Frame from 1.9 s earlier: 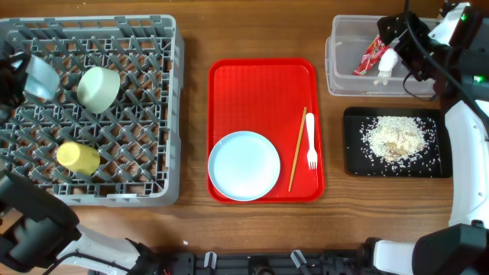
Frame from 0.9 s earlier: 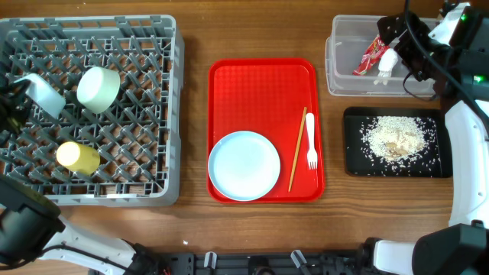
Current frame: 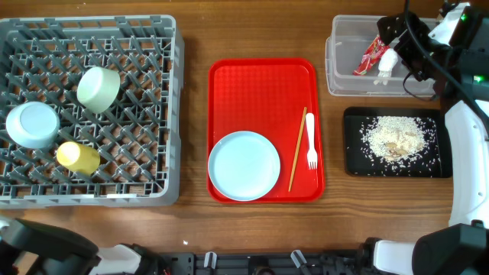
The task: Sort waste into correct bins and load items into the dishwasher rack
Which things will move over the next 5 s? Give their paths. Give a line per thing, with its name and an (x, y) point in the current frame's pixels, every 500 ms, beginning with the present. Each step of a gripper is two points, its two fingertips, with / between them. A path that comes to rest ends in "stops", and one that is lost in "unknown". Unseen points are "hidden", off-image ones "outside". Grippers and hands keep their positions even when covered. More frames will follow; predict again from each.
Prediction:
robot's left gripper: outside (28, 123)/(28, 123) (12, 142)/(12, 142) (31, 85)/(39, 56) (99, 67)/(115, 52) (89, 88)/(97, 80) (118, 74)/(132, 57) (246, 104)/(282, 104) (266, 145)/(293, 143) (271, 160)/(282, 159) (278, 167)/(281, 166)

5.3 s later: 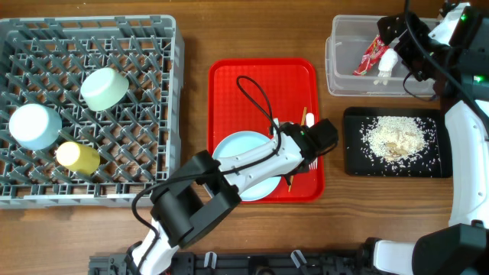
light blue plate: (248, 166) (257, 164) (258, 164) (258, 164) (258, 164) (258, 164) (258, 164) (258, 164) (258, 164) (256, 159) (241, 121)
robot's left gripper: (280, 166)/(280, 166) (291, 149)/(291, 149) (263, 151)/(296, 156) (223, 144)/(254, 138) (212, 151)/(242, 148) (102, 119)/(136, 91) (64, 154)/(93, 114) (66, 158)/(94, 118) stops
robot's right gripper: (380, 22)/(402, 48) (380, 22)/(403, 48) (380, 22)/(403, 48) (380, 22)/(403, 47) (380, 22)/(403, 48) (382, 22)/(389, 58) (274, 138)/(310, 143) (279, 154)/(295, 152) (284, 155)/(296, 154) (287, 156)/(288, 156) (275, 121)/(275, 121)

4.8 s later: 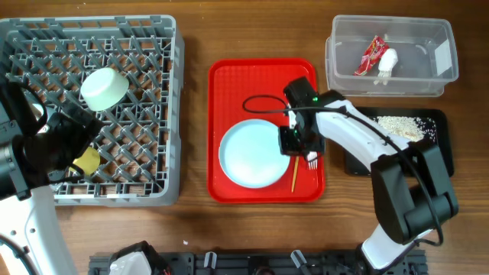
light blue plate: (254, 154) (215, 94) (154, 79) (152, 95) (144, 110) (136, 125) (137, 125) (138, 125) (139, 124) (142, 118) (145, 111)
robot's left gripper: (64, 160)/(93, 121) (64, 160)/(93, 121) (71, 158)/(99, 119) (75, 147)/(103, 110) (85, 142)/(113, 108) (85, 142)/(114, 109) (107, 159)/(131, 125) (106, 168)/(124, 133) (118, 154)/(128, 134) (119, 144)/(125, 131) (119, 134)/(120, 134)
robot's right gripper: (287, 152)/(287, 152) (258, 91)/(258, 91) (188, 92)/(188, 92) (190, 108)/(191, 108) (180, 123)/(184, 124) (173, 126)/(192, 129) (226, 84)/(262, 97) (238, 83)/(275, 94) (265, 70)/(300, 82) (272, 71)/(308, 84) (270, 75)/(305, 87)

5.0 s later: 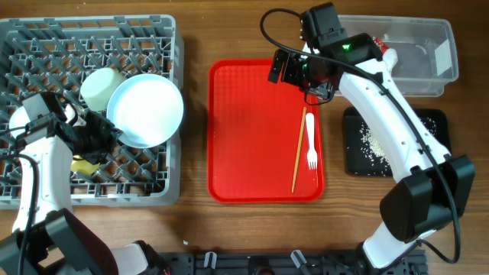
light blue plate: (145, 111) (139, 106) (128, 85) (121, 70) (126, 69) (135, 73) (137, 73) (145, 68) (146, 63) stops
robot's left gripper: (119, 134)/(120, 134) (110, 129)/(110, 129) (78, 113)/(78, 113) (99, 89)/(99, 89) (105, 82)/(105, 82) (102, 90)/(140, 74) (79, 87)/(79, 87) (121, 84)/(121, 84) (126, 87)/(145, 75) (124, 133)/(154, 110) (116, 145)/(146, 119)
robot's right gripper: (270, 75)/(305, 87) (279, 73)/(315, 84) (288, 68)/(325, 78) (314, 57)/(353, 68) (340, 55)/(377, 71) (337, 56)/(374, 72) (332, 60)/(369, 75) (332, 59)/(368, 75) (322, 64)/(357, 80) (295, 134)/(316, 140) (285, 152)/(302, 156)

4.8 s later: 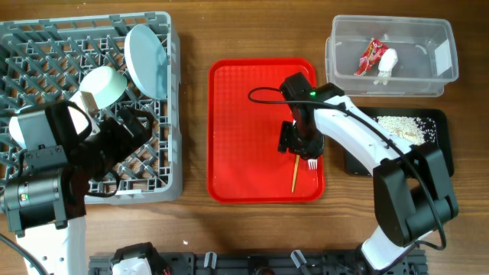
wooden chopstick: (299, 150) (299, 150) (292, 148) (255, 129) (186, 114) (161, 131) (164, 139) (165, 143) stops
robot's left gripper: (119, 142)/(149, 117) (90, 158)/(114, 123) (77, 176)/(95, 136) (79, 178)/(96, 138) stops
robot's right gripper: (283, 152)/(301, 156) (285, 153)/(302, 157) (291, 156)/(292, 156) (266, 132)/(267, 132) (171, 128)/(171, 128) (162, 140)/(162, 140) (148, 151)/(163, 151) (195, 109)/(228, 109) (287, 134)/(314, 136) (291, 142)/(315, 141) (290, 150)/(305, 150)

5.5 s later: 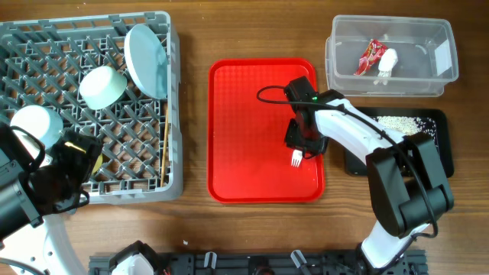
white plastic fork: (301, 140) (283, 135) (199, 108) (148, 144) hidden hidden hidden hidden hidden hidden hidden
robot's right gripper: (295, 146)/(307, 150) (296, 144)/(298, 145) (200, 114)/(202, 114) (143, 151)/(149, 151) (164, 140)/(189, 142) (283, 115)/(326, 123) (287, 118)/(331, 125) (279, 119)/(321, 109) (312, 119)/(348, 111) (328, 138)/(364, 133) (341, 142)/(377, 141)

